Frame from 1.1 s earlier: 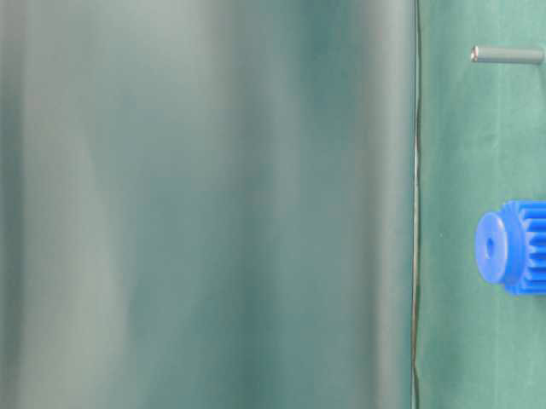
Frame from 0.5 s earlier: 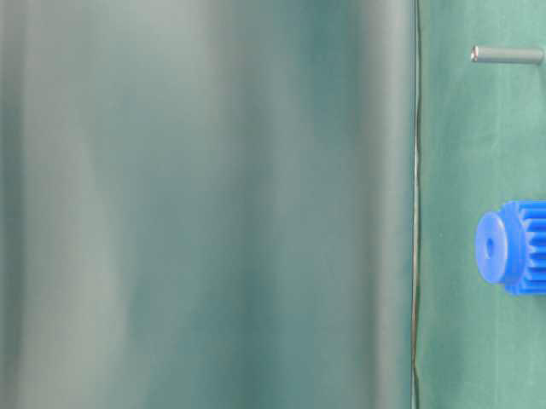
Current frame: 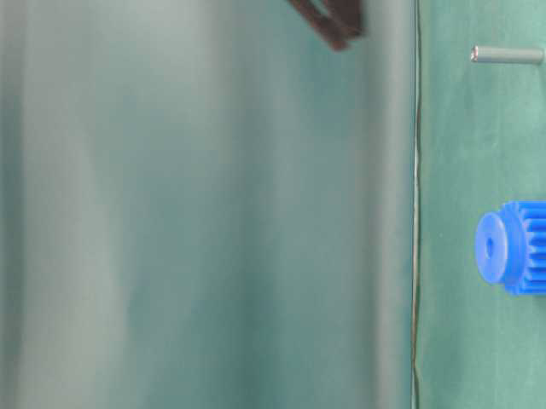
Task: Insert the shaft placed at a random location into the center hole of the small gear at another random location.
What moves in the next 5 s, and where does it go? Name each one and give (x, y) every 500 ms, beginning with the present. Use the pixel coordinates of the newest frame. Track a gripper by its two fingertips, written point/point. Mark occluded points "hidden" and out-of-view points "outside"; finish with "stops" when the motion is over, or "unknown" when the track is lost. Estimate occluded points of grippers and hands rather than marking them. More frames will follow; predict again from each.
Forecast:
silver metal shaft: (508, 55) (508, 55) (508, 55) (499, 60) (435, 68) (418, 134) (411, 234) (446, 245) (480, 246) (503, 247) hidden
black robot gripper: (357, 35)/(341, 47) (417, 51)/(404, 57) (477, 66)/(467, 66) (478, 73)/(470, 74) (414, 82)/(408, 82) (397, 147)/(391, 147) (390, 249)/(385, 248) (424, 260)/(418, 258) (458, 261)/(451, 259) (480, 262)/(474, 261) (486, 263)/(479, 261)

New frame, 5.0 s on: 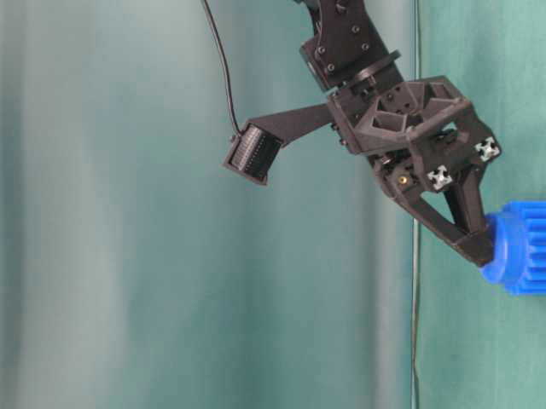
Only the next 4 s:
black robot gripper: (485, 263)/(479, 261) (491, 270)/(467, 252) (372, 270)/(361, 253) (328, 217)/(322, 208) (303, 123)/(297, 124) (281, 75)/(275, 82) stops

